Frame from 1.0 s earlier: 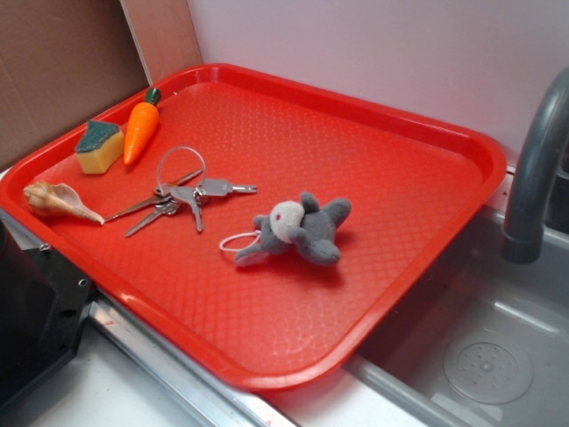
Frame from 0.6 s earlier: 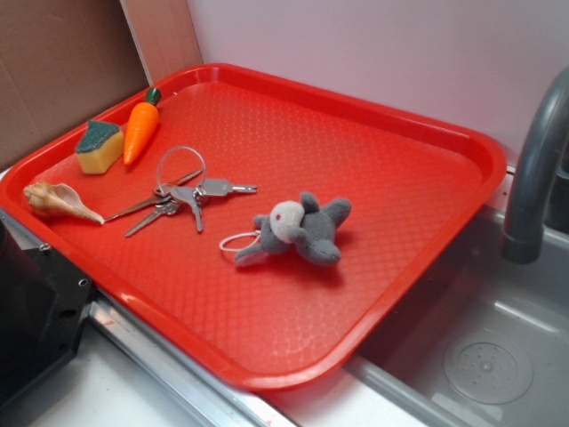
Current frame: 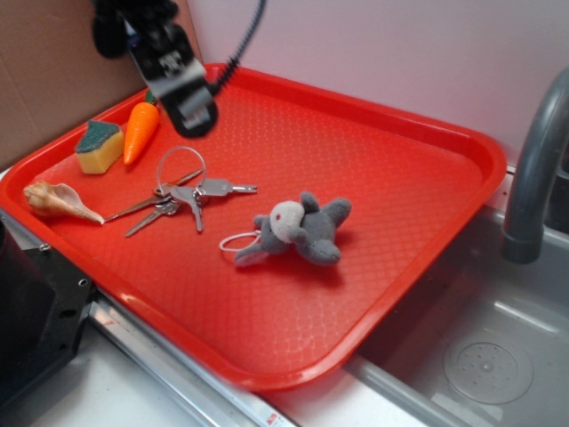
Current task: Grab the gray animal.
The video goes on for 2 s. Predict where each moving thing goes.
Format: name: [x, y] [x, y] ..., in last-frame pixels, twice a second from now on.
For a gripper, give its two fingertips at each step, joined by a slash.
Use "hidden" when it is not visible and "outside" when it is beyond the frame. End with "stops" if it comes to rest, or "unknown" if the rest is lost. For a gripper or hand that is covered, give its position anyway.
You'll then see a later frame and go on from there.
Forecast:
gray plush bunny: [298, 231] [300, 231] [311, 230] [245, 162] [119, 51]
robot's right gripper: [173, 78]/[203, 120] [276, 170]/[288, 223] [306, 231]/[314, 278] [274, 211]/[286, 244] [121, 47]/[150, 55]

